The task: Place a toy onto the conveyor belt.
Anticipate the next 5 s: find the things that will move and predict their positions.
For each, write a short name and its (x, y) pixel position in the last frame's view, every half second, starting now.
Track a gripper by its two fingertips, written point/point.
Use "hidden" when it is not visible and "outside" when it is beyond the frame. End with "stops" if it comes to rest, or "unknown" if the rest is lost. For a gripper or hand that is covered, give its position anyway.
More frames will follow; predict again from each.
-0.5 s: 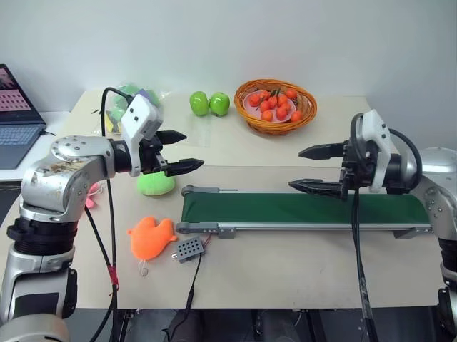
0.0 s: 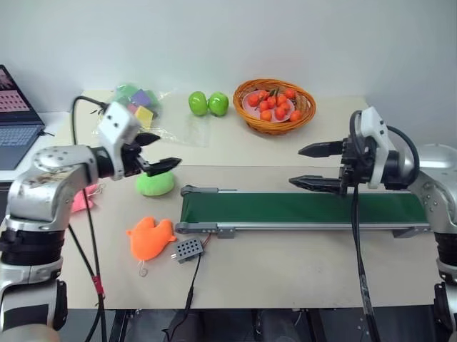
pink plush toy: (76, 195) (76, 195) (76, 195) (76, 195) (71, 195) (52, 172) (136, 142) (201, 165) (213, 188) (226, 201) (256, 205)
left gripper: (161, 138)/(182, 160) (130, 156)/(146, 171) (98, 175)/(110, 181) (80, 192)/(86, 192) (74, 196)/(76, 199) (51, 175)/(54, 178) (131, 143)/(135, 145) (195, 161)/(199, 168) (205, 180)/(210, 189) (211, 177)/(217, 201) (218, 165)/(220, 197)

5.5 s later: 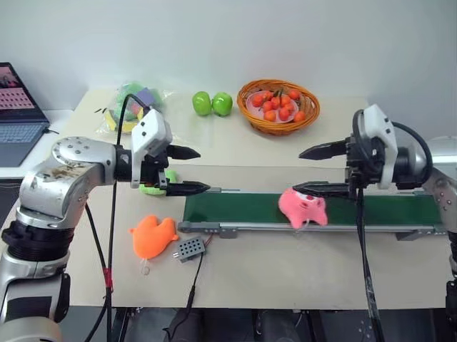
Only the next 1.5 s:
pink plush toy: (303, 207) (343, 208) (386, 207) (423, 208)
left gripper: (201, 155)/(211, 187) (201, 145)/(214, 175) (203, 137)/(216, 167) (204, 130)/(217, 161)

